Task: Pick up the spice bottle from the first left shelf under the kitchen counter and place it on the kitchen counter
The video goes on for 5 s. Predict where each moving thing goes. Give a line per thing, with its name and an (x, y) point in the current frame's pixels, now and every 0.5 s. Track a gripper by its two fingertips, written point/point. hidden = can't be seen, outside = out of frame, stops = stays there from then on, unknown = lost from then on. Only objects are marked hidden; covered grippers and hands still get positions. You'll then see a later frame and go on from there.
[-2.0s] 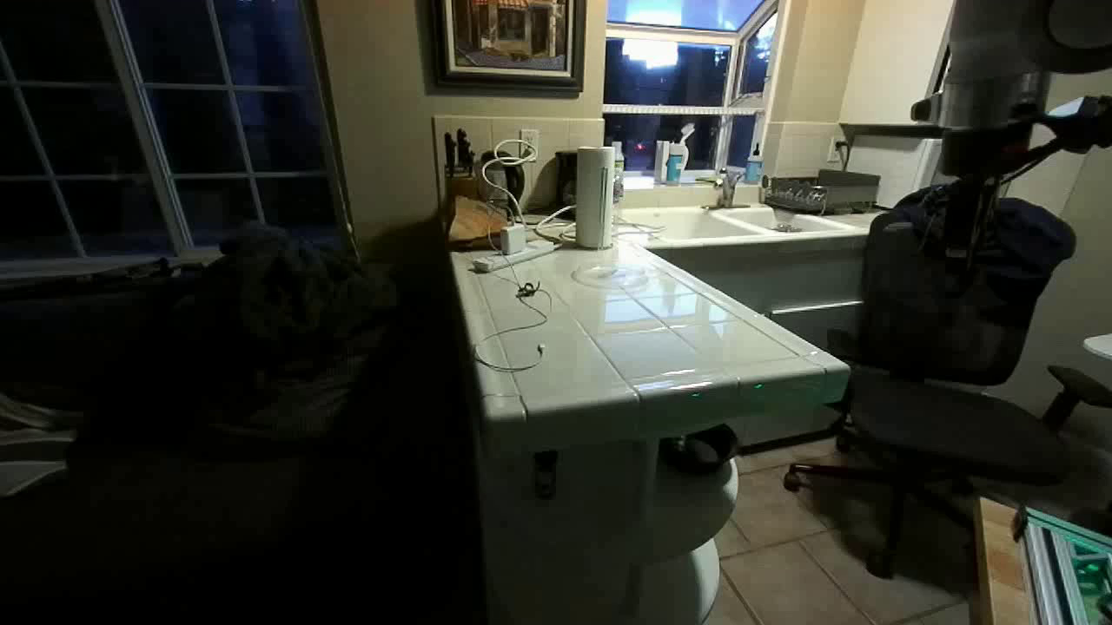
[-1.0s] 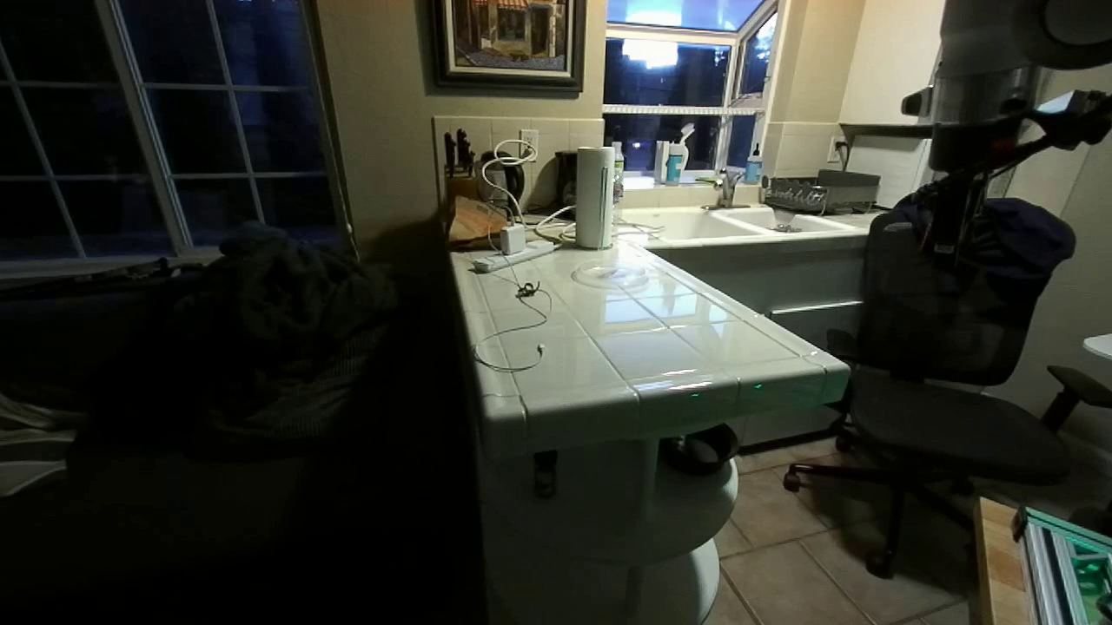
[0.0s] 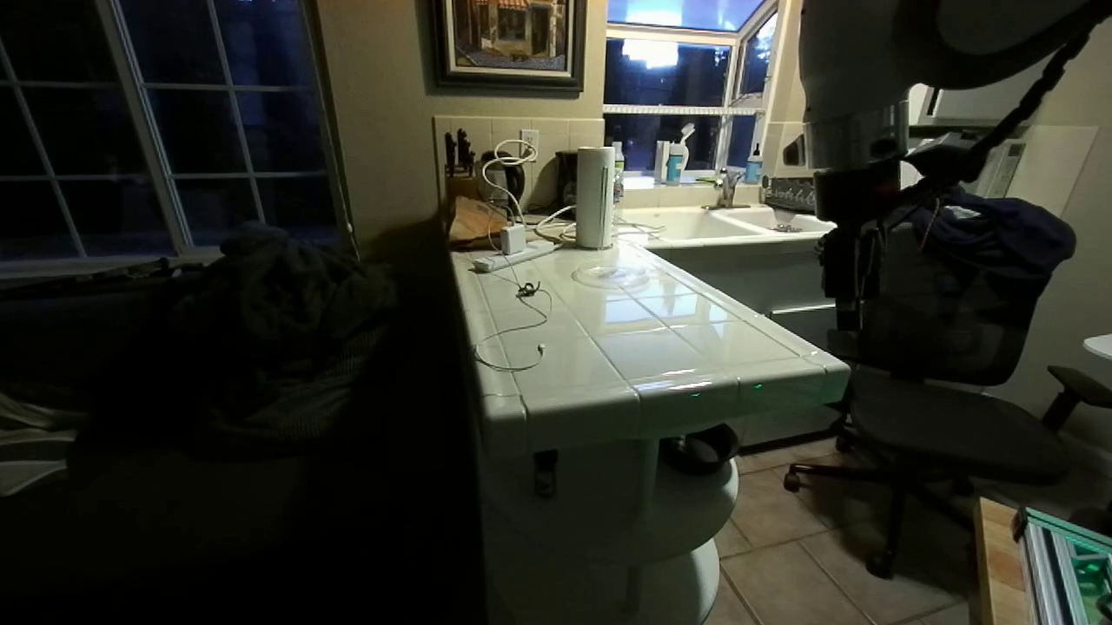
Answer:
black robot gripper: (846, 332)/(876, 312) (846, 332)/(876, 312) (828, 352)/(859, 327) (785, 408)/(826, 378) (738, 480)/(790, 441) (681, 494)/(739, 462) (648, 503)/(707, 476) (630, 519)/(689, 491) (605, 525)/(666, 499) (573, 524)/(637, 501) (546, 524)/(610, 505)

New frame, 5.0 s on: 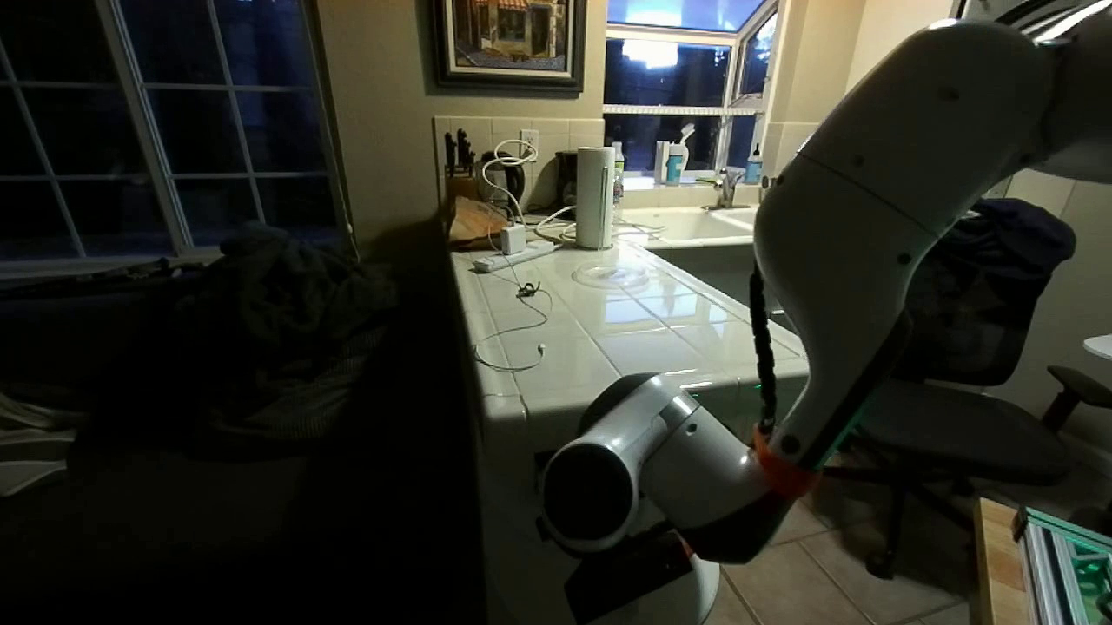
black robot gripper: (546, 524)/(610, 505) (542, 523)/(604, 510) (540, 523)/(603, 510) (539, 514)/(600, 504) (528, 511)/(586, 502) (528, 492)/(585, 486) (525, 476)/(581, 471) (517, 479)/(572, 474) (521, 479)/(573, 474) (528, 478)/(558, 477) (518, 487)/(547, 485)

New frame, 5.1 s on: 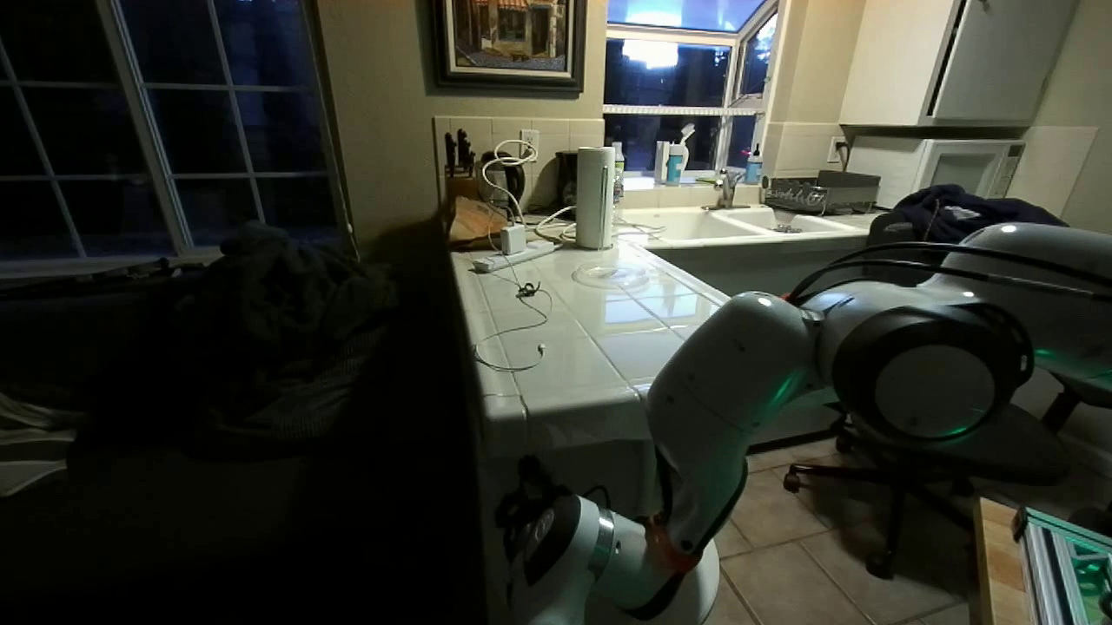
spice bottle with dark cap: (530, 481) (525, 504) (525, 500) (527, 490) (533, 481) stops
black robot gripper: (516, 488)/(546, 486) (509, 512)/(540, 510) (510, 509)/(541, 507) (512, 498)/(543, 496) (518, 490)/(549, 488) (523, 489)/(554, 487) (523, 492)/(553, 490) (518, 492)/(562, 488) (512, 490)/(576, 481) stops

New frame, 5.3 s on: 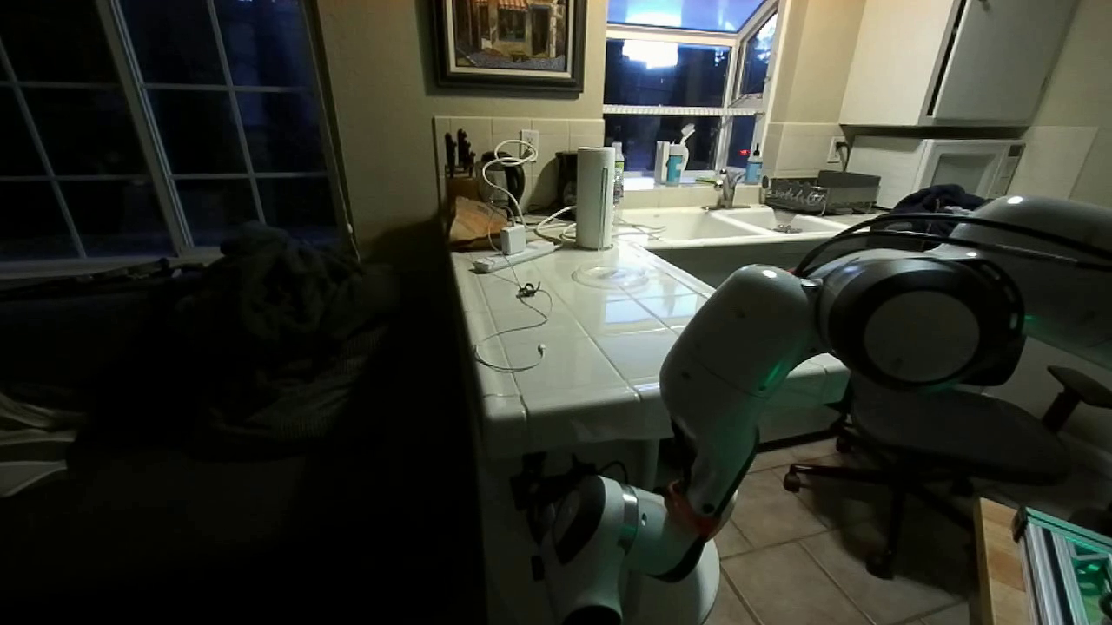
spice bottle with dark cap: (533, 479) (537, 479) (540, 478) (541, 478) (539, 480) (536, 482) (537, 487) (555, 501) (568, 510) (578, 509) (585, 507)
black robot gripper: (518, 481)/(579, 470) (522, 481)/(571, 472) (526, 481)/(563, 474) (527, 482)/(557, 477) (524, 485)/(554, 480) (521, 488)/(552, 483) (521, 495)/(552, 490) (538, 515)/(571, 509) (550, 526)/(583, 521) (559, 525)/(593, 520) (566, 524)/(601, 519)

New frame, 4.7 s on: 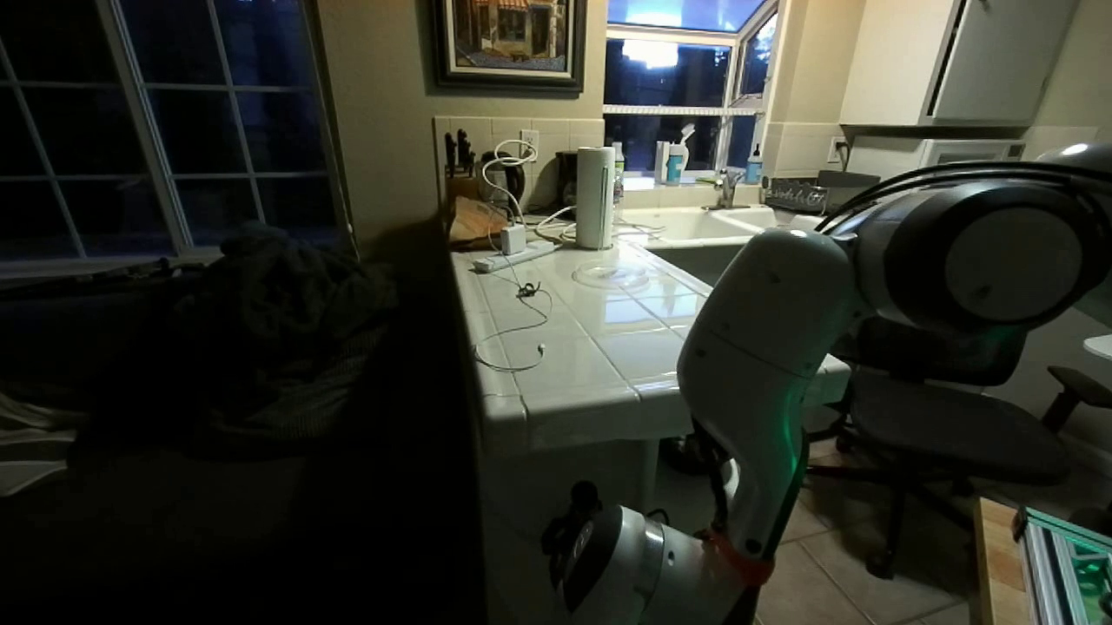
spice bottle with dark cap: (584, 509) (586, 505) (589, 502) (589, 502) (589, 502) (589, 502) (587, 502) (582, 506) (580, 527) (583, 542) (603, 536)
black robot gripper: (565, 523)/(599, 517) (566, 525)/(602, 520) (568, 527)/(604, 522) (558, 530)/(622, 519) (558, 523)/(624, 510) (558, 513)/(621, 499) (561, 508)/(612, 497) (566, 511)/(598, 504) (563, 532)/(597, 525) (565, 548)/(601, 540) (588, 534)/(628, 526)

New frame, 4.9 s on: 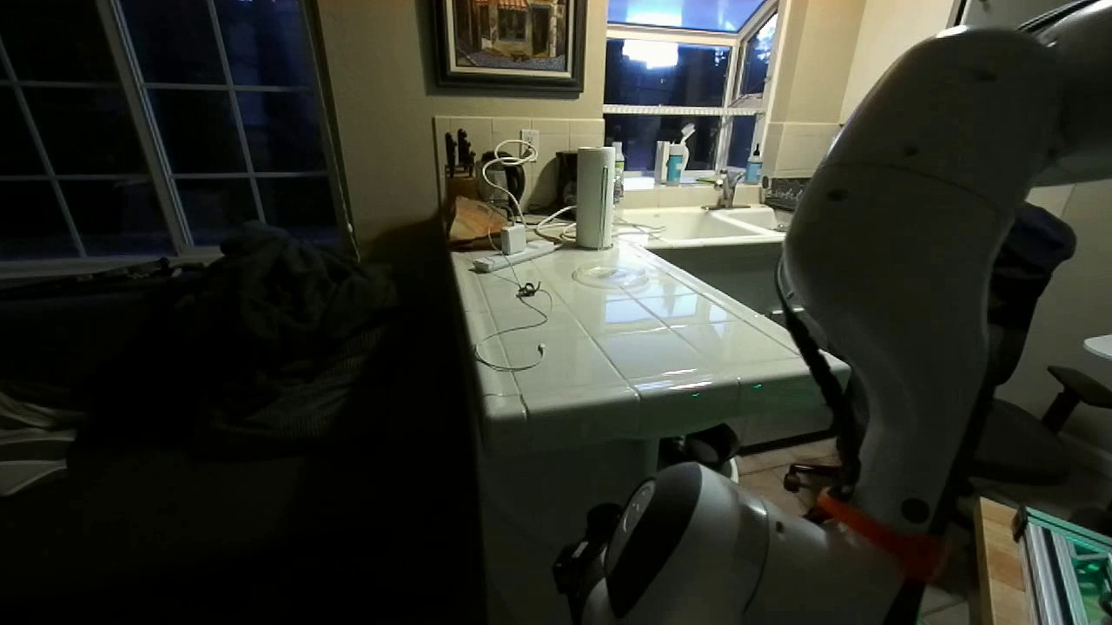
spice bottle with dark cap: (603, 536) hidden (667, 300) (666, 305) (663, 305) (658, 308) (652, 322) (647, 336) (644, 342) (636, 343) (632, 344)
black robot gripper: (582, 543)/(622, 535) (628, 477)/(669, 466) (644, 325)/(686, 319) (646, 308)/(687, 303) (642, 309)/(684, 304) (637, 313)/(678, 308) (633, 326)/(672, 321) (629, 338)/(667, 334) (616, 345)/(676, 339) (596, 342)/(671, 341) (616, 332)/(681, 326)

